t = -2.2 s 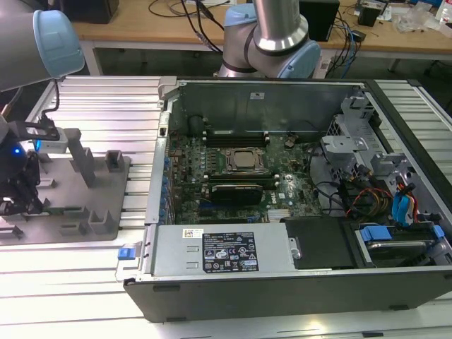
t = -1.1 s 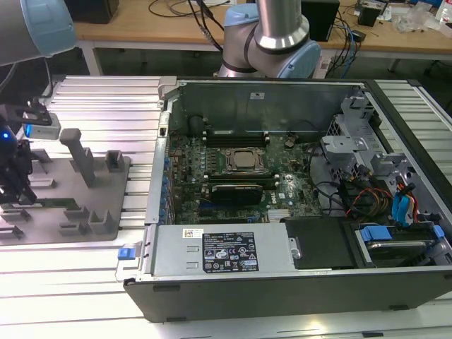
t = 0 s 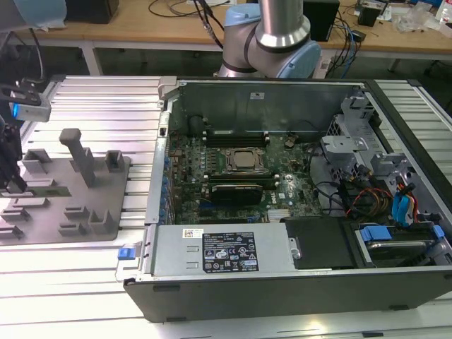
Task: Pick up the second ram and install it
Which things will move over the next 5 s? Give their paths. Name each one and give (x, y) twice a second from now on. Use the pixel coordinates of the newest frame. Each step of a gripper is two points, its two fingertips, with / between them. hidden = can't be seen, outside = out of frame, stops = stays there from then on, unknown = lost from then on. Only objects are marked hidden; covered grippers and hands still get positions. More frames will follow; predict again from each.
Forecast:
green RAM stick: (25, 192) (19, 184) (14, 176) (9, 170) (6, 166) (2, 161) (1, 155) (0, 150) (0, 145) (0, 135) (0, 124)
gripper: (17, 201)/(17, 201) (13, 195)/(13, 195) (7, 188)/(7, 188) (1, 180)/(1, 180) outside outside outside outside outside outside outside

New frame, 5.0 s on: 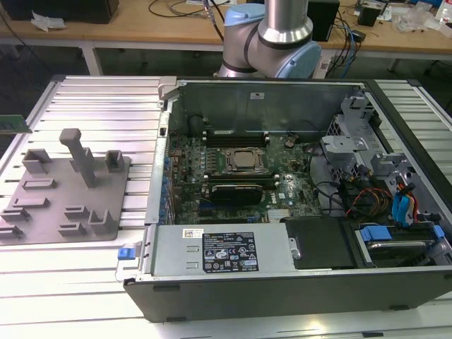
green RAM stick: (0, 124) (0, 117) (0, 116) (0, 116) (0, 116) (1, 116) (21, 116) (34, 116) (44, 116) (63, 116) (80, 116)
gripper: outside outside outside outside outside outside (11, 124)/(11, 124) (28, 124)/(28, 124) (39, 124)/(39, 124) (57, 124)/(57, 124) (74, 124)/(74, 124)

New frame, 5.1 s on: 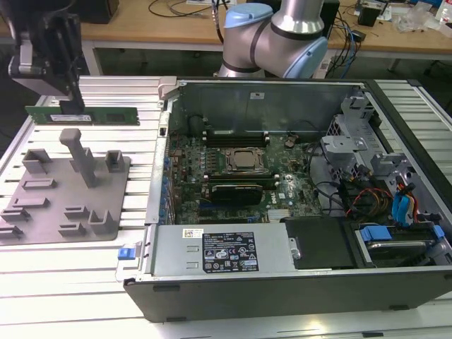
green RAM stick: (83, 116) (102, 116) (120, 116) (142, 116) (162, 116) (183, 116) (207, 116) (226, 116) (246, 116) (257, 118) (256, 121)
gripper: (78, 124)/(78, 124) (93, 124)/(93, 124) (108, 124)/(108, 124) (132, 123)/(132, 123) (155, 123)/(155, 123) (176, 123)/(176, 123) (195, 123)/(195, 123) (221, 123)/(221, 123) (248, 123)/(248, 123) (249, 125)/(249, 125) (247, 127)/(247, 127)

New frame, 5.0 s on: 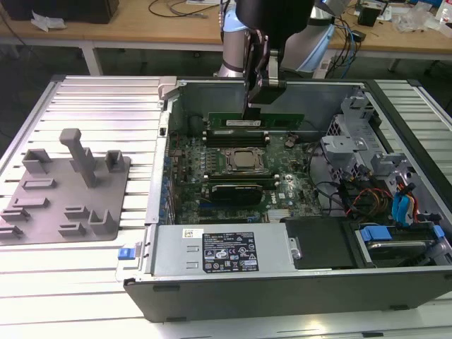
green RAM stick: (256, 121) (254, 121) (253, 121) (252, 121) (250, 121) (249, 121) (248, 121) (246, 130) (245, 137) (244, 141) (244, 144)
gripper: (247, 127)/(247, 127) (246, 129)/(246, 129) (245, 128)/(245, 128) (244, 126)/(244, 126) (242, 124)/(242, 124) (241, 123)/(241, 123) (240, 127)/(240, 127) (239, 136)/(239, 136) (238, 143)/(238, 143) (237, 147)/(237, 147) (236, 152)/(236, 152)

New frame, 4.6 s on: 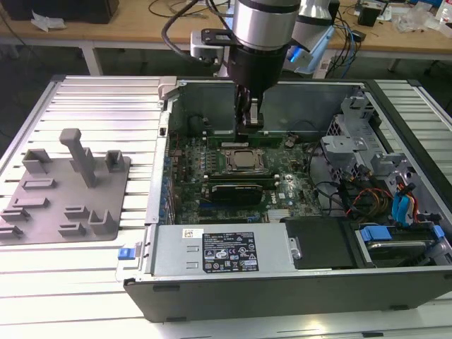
green RAM stick: (244, 142) (243, 144) (243, 145) (243, 145) (243, 146) (243, 147) (242, 149) (242, 151) (242, 154) (241, 158) (241, 162)
gripper: (237, 149)/(237, 149) (236, 152)/(236, 152) (236, 152)/(236, 152) (236, 152)/(236, 152) (236, 152)/(236, 152) (236, 152)/(236, 152) (235, 155)/(235, 155) (235, 157)/(235, 157) (235, 161)/(235, 161) (234, 164)/(234, 164) (234, 168)/(234, 168)

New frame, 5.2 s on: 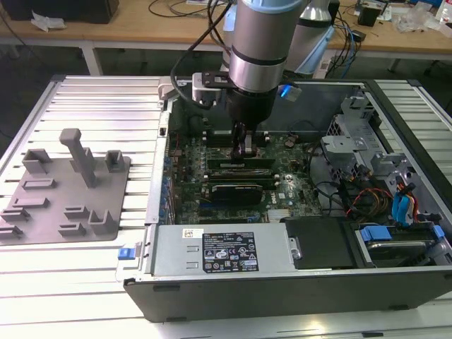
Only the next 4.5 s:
green RAM stick: (241, 164) (241, 166) (241, 168) (241, 170) stops
gripper: (234, 170)/(234, 170) (234, 173)/(234, 173) (234, 176)/(234, 176) stops

